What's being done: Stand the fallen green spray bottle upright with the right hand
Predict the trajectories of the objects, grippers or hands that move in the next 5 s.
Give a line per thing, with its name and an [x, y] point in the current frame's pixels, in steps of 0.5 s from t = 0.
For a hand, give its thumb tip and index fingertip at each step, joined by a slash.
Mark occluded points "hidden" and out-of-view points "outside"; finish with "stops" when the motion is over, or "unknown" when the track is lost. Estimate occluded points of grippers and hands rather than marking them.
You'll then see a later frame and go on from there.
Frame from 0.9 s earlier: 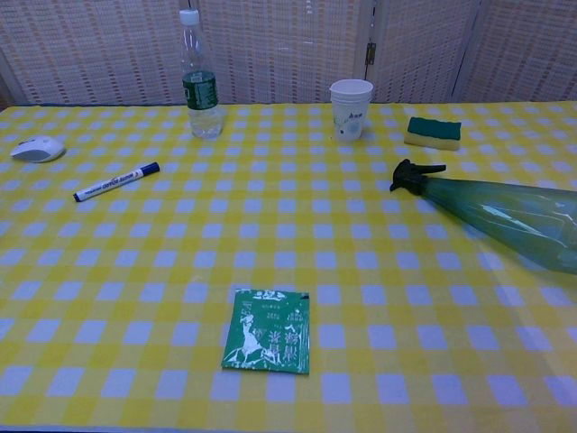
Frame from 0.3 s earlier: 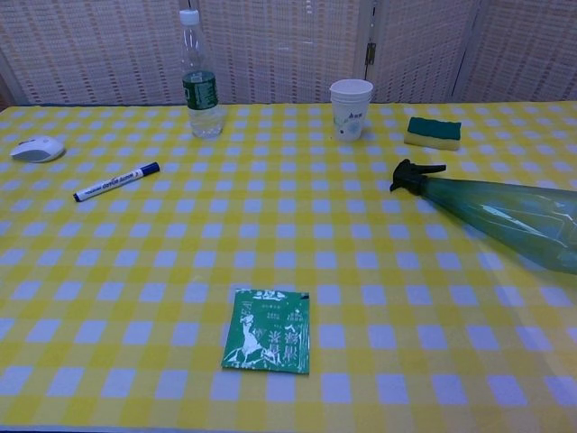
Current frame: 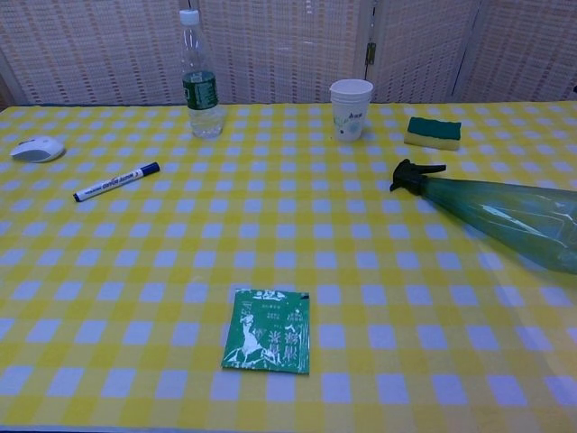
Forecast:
green spray bottle: [509, 216] [509, 216] [509, 216] [509, 218] [506, 225] [485, 197] [457, 150] [484, 172] [511, 178] [539, 185] [559, 196]
right robot hand: outside [490, 199]/[474, 144] [459, 210]/[440, 172] [445, 216]/[435, 181] [438, 207]/[430, 187] [412, 170]/[407, 149] [410, 94]/[409, 60] [463, 132]/[463, 83] [507, 151]/[512, 92] [563, 146]/[575, 104] outside

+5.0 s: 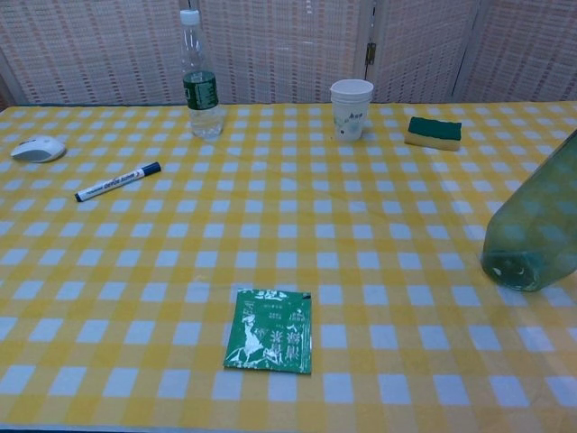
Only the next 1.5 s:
green spray bottle: [559, 196] [569, 203] [552, 190] [555, 193]

